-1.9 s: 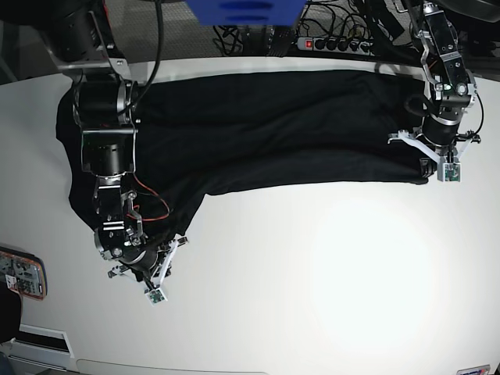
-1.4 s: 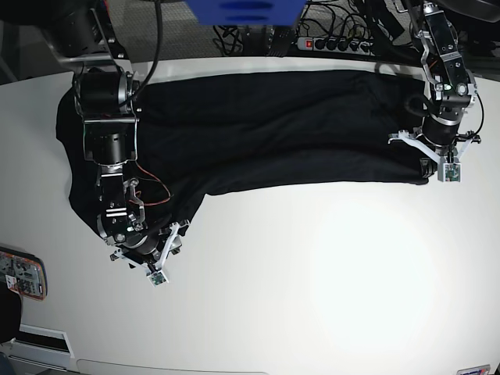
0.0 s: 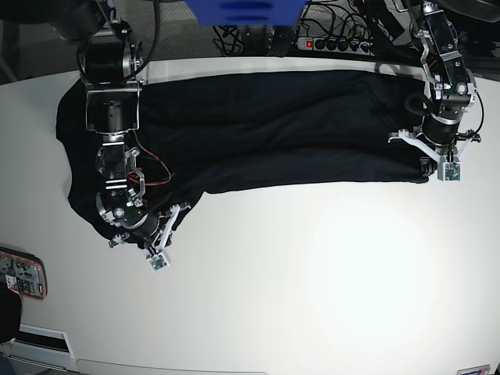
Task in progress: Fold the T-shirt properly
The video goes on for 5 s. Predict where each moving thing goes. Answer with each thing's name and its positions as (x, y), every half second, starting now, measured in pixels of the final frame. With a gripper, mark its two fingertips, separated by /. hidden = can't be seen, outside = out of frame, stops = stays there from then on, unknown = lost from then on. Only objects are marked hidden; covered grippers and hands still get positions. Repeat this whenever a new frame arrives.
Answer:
robot's left gripper: (430, 181)/(430, 181) (431, 181)/(430, 181) (431, 168)/(430, 168) (448, 152)/(447, 152) (445, 135)/(444, 135) (445, 128)/(444, 128) (433, 117)/(431, 117) (415, 140)/(409, 139) (405, 147)/(399, 146) (405, 146)/(399, 145) (404, 140)/(398, 139)
robot's right gripper: (155, 234)/(155, 234) (147, 207)/(147, 207) (118, 206)/(118, 206) (98, 189)/(97, 189) (84, 167)/(83, 167) (78, 143)/(78, 143) (78, 145)/(78, 145) (83, 154)/(72, 156) (106, 207)/(94, 209) (161, 201)/(151, 207) (174, 185)/(165, 191)

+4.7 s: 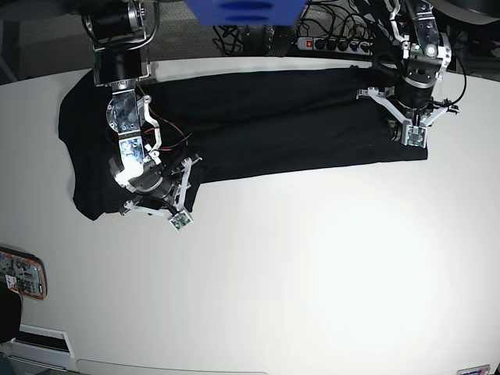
robot's right gripper: (167, 188)/(157, 194) (174, 185)/(164, 191) (186, 187)/(164, 201) (200, 208)/(178, 222) (207, 189)/(185, 202) (205, 181)/(182, 191) (192, 185)/(191, 186) (161, 186)/(159, 186) (136, 141)/(135, 141) (132, 122)/(131, 123) (123, 117)/(122, 117)

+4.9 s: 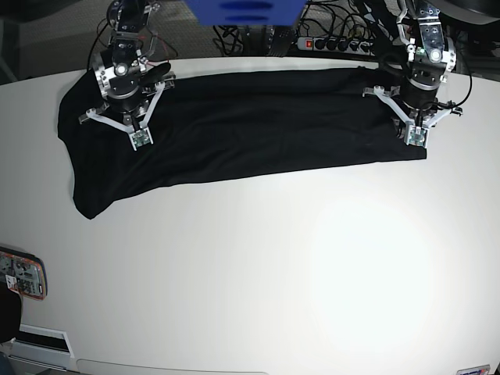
black T-shirt: (230, 127) (230, 127) (230, 127) (228, 130) (223, 138) (221, 146) (228, 148) (240, 147) (256, 144) (262, 142) (262, 142)
robot's left gripper: (408, 144)/(402, 143) (411, 146)/(386, 140) (417, 147)/(382, 138) (399, 147)/(367, 140) (393, 160)/(363, 155) (401, 179)/(371, 174) (407, 177)/(378, 172) (440, 168)/(411, 166) (441, 153)/(411, 151) (461, 164)/(430, 164) (471, 143)/(450, 143)
robot's right gripper: (121, 116)/(120, 116) (138, 123)/(125, 126) (142, 141)/(115, 148) (139, 165)/(112, 171) (158, 160)/(133, 165) (151, 175)/(125, 181) (168, 199)/(143, 206) (154, 248)/(123, 254) (173, 210)/(144, 218) (180, 226)/(150, 234) (194, 218)/(162, 229)

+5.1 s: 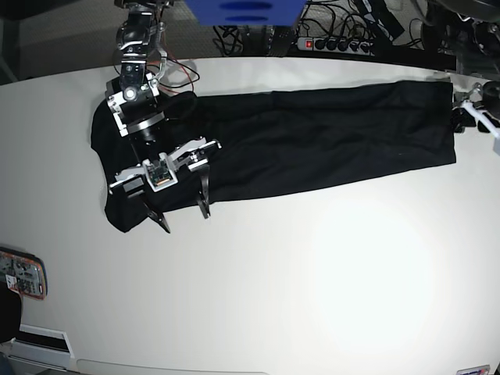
black T-shirt: (262, 142) (262, 142) (262, 142) (265, 146) (275, 157) (289, 161) (284, 160) (274, 159) (266, 159) (260, 159) (257, 159)
robot's left gripper: (481, 136)/(457, 136) (474, 124)/(450, 127) (445, 143)/(421, 145) (426, 140)/(420, 140) (435, 186)/(433, 186) (466, 199)/(464, 200) (419, 180)/(416, 179) (401, 200)/(399, 200) (367, 200)/(365, 200) (341, 203)/(334, 202) (314, 202)/(306, 200)
robot's right gripper: (195, 213)/(163, 224) (196, 203)/(164, 214) (196, 204)/(164, 215) (195, 204)/(164, 215) (195, 204)/(164, 215) (184, 204)/(152, 214) stops

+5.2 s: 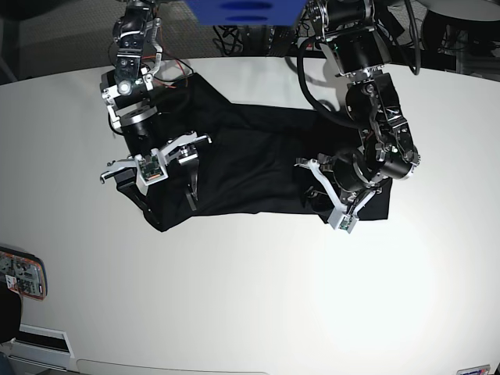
robot's left gripper: (313, 202)/(306, 200) (324, 190)/(296, 180) (329, 208)/(290, 190) (358, 230)/(310, 209) (390, 227)/(339, 205) (385, 236)/(328, 209) (384, 227)/(328, 199) (384, 226)/(329, 199) (384, 225)/(329, 199) (384, 225)/(329, 198) (383, 221)/(328, 194)
robot's right gripper: (183, 202)/(152, 211) (183, 202)/(152, 212) (149, 189)/(119, 194) (114, 184)/(86, 183) (95, 202)/(70, 197) (111, 167)/(88, 162) (136, 154)/(115, 151) (145, 177)/(121, 180) (149, 179)/(129, 181) (83, 192)/(58, 191) (41, 196)/(19, 182)

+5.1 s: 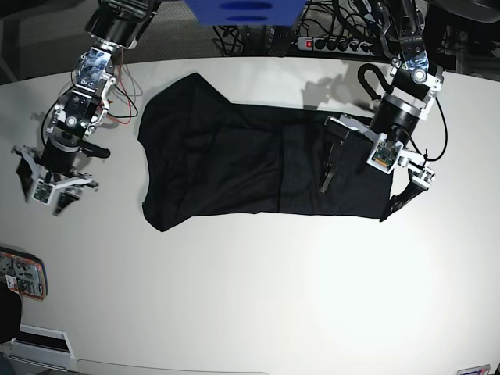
robot's left gripper: (383, 220)/(329, 193) (383, 219)/(329, 192) (382, 217)/(329, 190) (382, 216)/(328, 190) (381, 207)/(328, 180) stops
robot's right gripper: (63, 206)/(39, 196) (158, 188)/(134, 196) (107, 183)/(87, 185) (94, 168)/(73, 164) (135, 155)/(114, 159) (139, 162)/(118, 166) (136, 158)/(116, 155) (153, 155)/(135, 151) (166, 158)/(148, 153) (195, 157)/(176, 154) (210, 155)/(195, 152)

